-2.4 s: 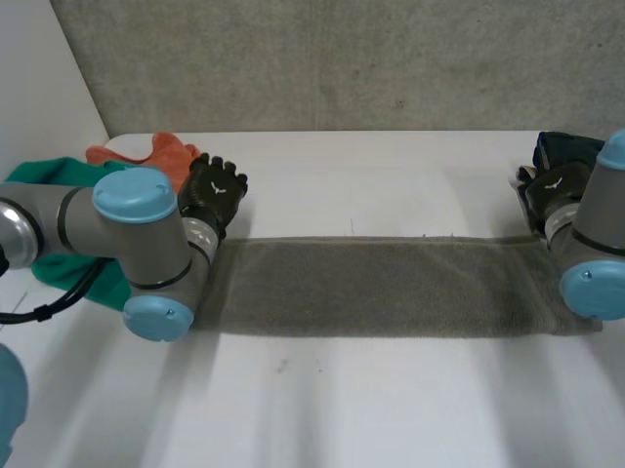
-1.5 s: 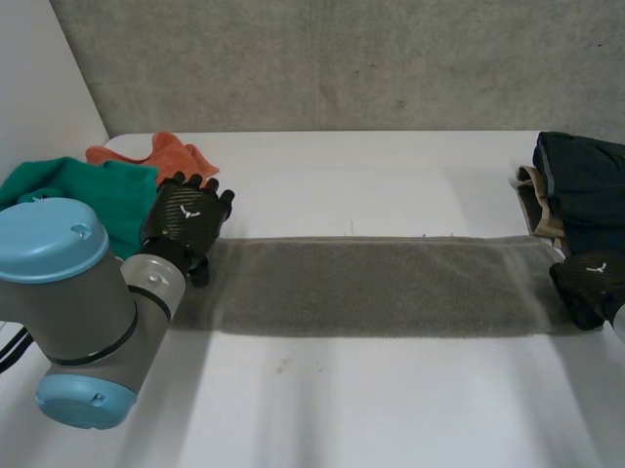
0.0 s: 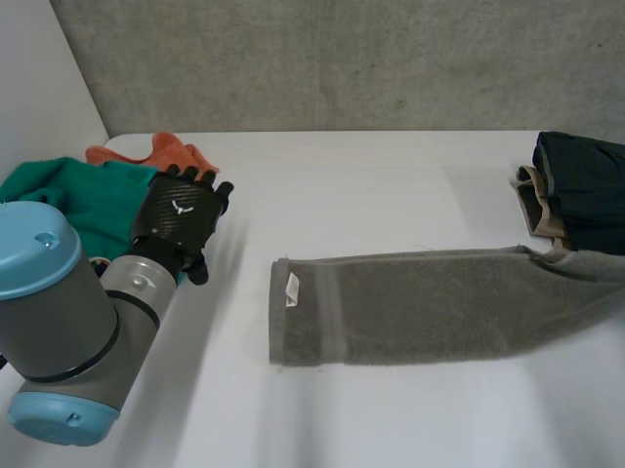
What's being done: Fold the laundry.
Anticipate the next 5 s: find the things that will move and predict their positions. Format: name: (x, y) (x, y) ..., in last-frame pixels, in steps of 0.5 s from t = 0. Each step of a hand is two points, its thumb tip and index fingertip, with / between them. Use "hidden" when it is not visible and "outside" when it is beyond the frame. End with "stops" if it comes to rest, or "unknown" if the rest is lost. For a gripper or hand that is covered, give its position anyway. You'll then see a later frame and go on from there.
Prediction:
gray towel: (457, 306) (366, 300) (355, 302) (348, 309) (344, 317) (341, 319) (337, 320) (331, 313) (378, 217) (499, 131) (603, 147)
left robot hand: (199, 279)/(227, 187) (193, 277)/(223, 180) (276, 263)/(312, 160) (226, 261)/(251, 155) (287, 270)/(303, 168) (320, 274)/(352, 175) (338, 275)/(391, 178) (344, 277)/(404, 181) (324, 228)/(378, 118) (309, 189)/(359, 70) (331, 215)/(387, 99)
right robot hand: outside (283, 351)/(260, 317) (453, 359)/(413, 279) (333, 358)/(309, 313) (371, 310)/(348, 223) (380, 336)/(349, 241) (370, 384)/(327, 293) (362, 379)/(321, 299) (402, 245)/(374, 184) (444, 127)/(425, 78) outside

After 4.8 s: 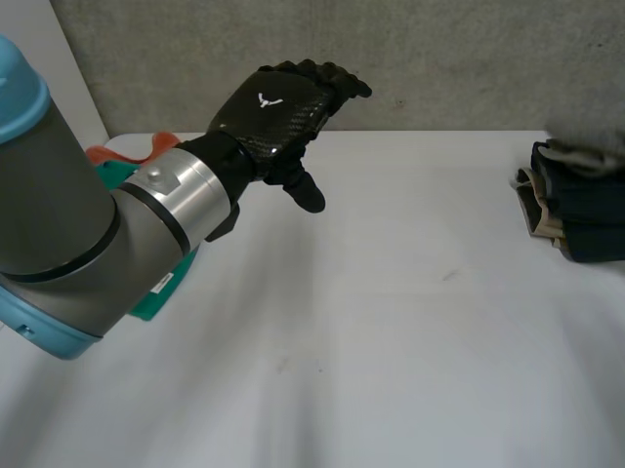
gray towel: (603, 138) (603, 161) stops
green towel: (96, 232) (96, 232) (96, 232) (99, 232) (186, 205) (273, 255) (300, 295) (300, 292) (300, 289) (294, 283) (313, 274)
left robot hand: (316, 206)/(367, 93) (353, 229)/(416, 108) (231, 169)/(267, 52) (137, 206)/(151, 155) (196, 185)/(208, 145) (316, 218)/(341, 139) (237, 292)/(272, 210) (177, 308)/(198, 247) (186, 288)/(190, 236) (158, 257)/(163, 214) (151, 217)/(161, 178)
right robot hand: outside outside (442, 215)/(396, 115) (430, 324)/(380, 231) (445, 329)/(399, 239) (503, 285)/(478, 193) (479, 329)/(441, 238) (436, 366)/(388, 284) (436, 362)/(394, 288) (445, 352)/(408, 294) (480, 307)/(439, 236)

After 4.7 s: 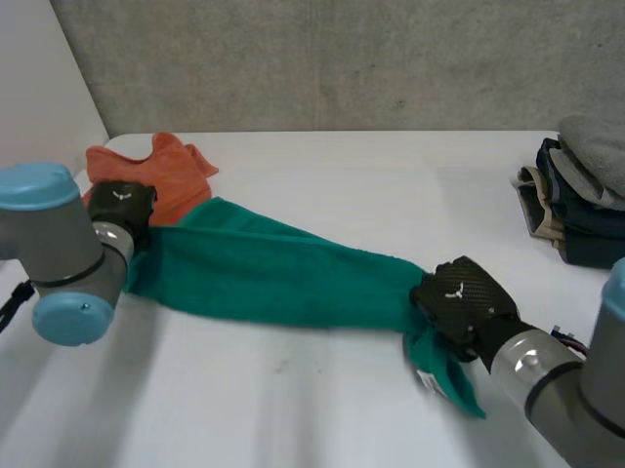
green towel: (291, 281) (327, 270) (300, 206) (273, 141) (326, 234) (353, 259) (356, 257) (356, 252) (359, 199) (369, 51) (363, 252)
left robot hand: (144, 242)/(152, 203) (156, 200)/(167, 161) (146, 121)/(157, 86) (135, 43)/(146, 12) (177, 175)/(195, 132) (175, 204)/(196, 152) (154, 193)/(173, 145) (131, 178)/(147, 138) (112, 166)/(127, 132) outside (177, 229)/(193, 191)
right robot hand: (449, 346)/(415, 296) (500, 281)/(455, 195) (464, 182)/(435, 118) (428, 83)/(414, 41) (433, 254)/(407, 210) (472, 243)/(429, 181) (515, 222)/(470, 164) (558, 210)/(513, 164) (592, 200)/(547, 164) outside (510, 255)/(488, 215)

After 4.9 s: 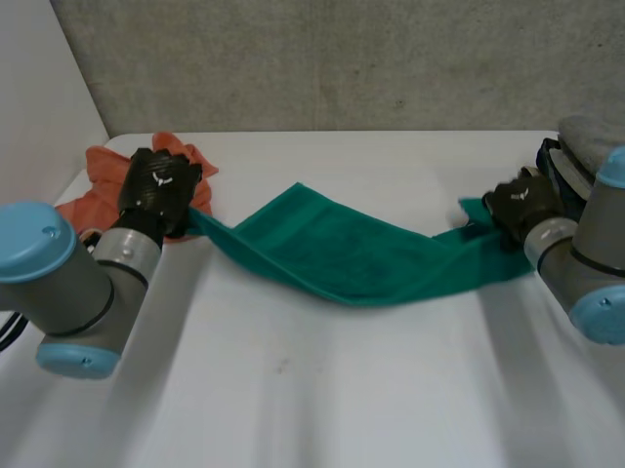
green towel: (361, 252) (370, 254) (372, 252) (339, 217) (325, 171) (338, 131) (343, 225) (347, 293) (348, 286) (351, 280) (354, 282)
left robot hand: (180, 230)/(195, 193) (166, 222)/(183, 181) (162, 216)/(180, 171) (94, 146)/(111, 101) (79, 107)/(94, 64) (129, 120)/(144, 81) (166, 276)/(188, 240) (162, 306)/(188, 274) (186, 266)/(213, 219) (204, 285)/(233, 209) (198, 279)/(227, 193)
right robot hand: (508, 244)/(487, 207) (518, 299)/(491, 251) (528, 311)/(497, 265) outside outside (537, 103)/(525, 63) (530, 264)/(502, 226) (544, 292)/(514, 257) (526, 269)/(504, 229) (537, 304)/(514, 254) (475, 290)/(445, 240)

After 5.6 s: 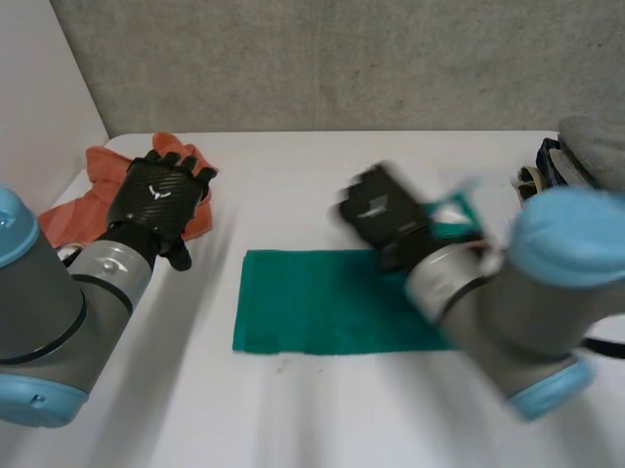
gray towel: (603, 161) (603, 161) (603, 161) (603, 161) (603, 161) (603, 161) (603, 161) hidden (603, 161) (603, 169) (603, 178)
green towel: (356, 288) (329, 298) (327, 301) (319, 311) (309, 325) (303, 321) (298, 315) (355, 214) (488, 99) (589, 103) (607, 145)
left robot hand: (183, 265)/(211, 173) (202, 268)/(233, 174) (206, 265)/(238, 168) (239, 310)/(258, 219) (284, 371)/(286, 287) (296, 329)/(323, 249) (306, 282)/(361, 206) (285, 233)/(337, 137) (275, 212)/(322, 104) (294, 224)/(344, 115) (289, 211)/(341, 95)
right robot hand: (383, 258)/(344, 213) (370, 334)/(325, 267) (348, 315)/(312, 265) (344, 324)/(312, 268) (359, 346)/(327, 273) (350, 349)/(311, 275) (339, 351)/(292, 277) (374, 223)/(340, 162) (510, 90)/(488, 50) outside outside

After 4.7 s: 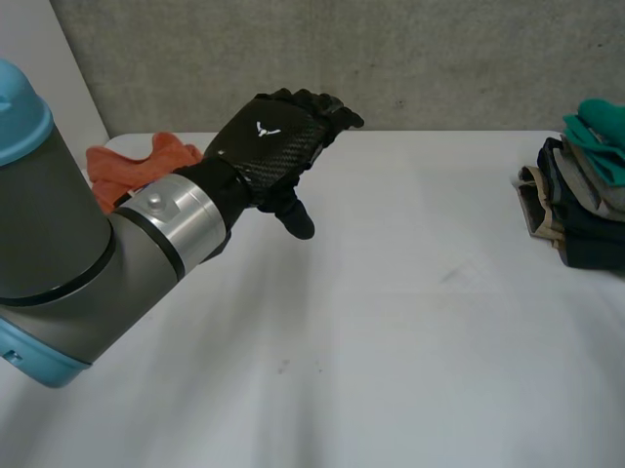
green towel: (607, 141) (607, 148) (607, 155) (606, 157) stops
orange towel: (133, 198) (133, 198) (133, 198) (136, 194) (139, 189) (125, 166) (210, 229) (303, 226) (317, 259) (308, 265) (295, 268)
left robot hand: (306, 233)/(359, 123) (276, 194)/(327, 73) (247, 154)/(294, 24) (203, 168)/(237, 68) (156, 195)/(175, 136) (132, 166)/(132, 112) (215, 202)/(231, 152) (237, 214)/(259, 168) (234, 281)/(255, 242) (215, 268)/(234, 229) (212, 282)/(232, 242)
right robot hand: outside outside (462, 210)/(417, 111) (462, 257)/(413, 166) (461, 317)/(408, 234) (461, 338)/(414, 257) (377, 294)/(352, 238) (371, 183)/(364, 137) (375, 238)/(341, 161) (457, 302)/(425, 234) (356, 301)/(345, 226)

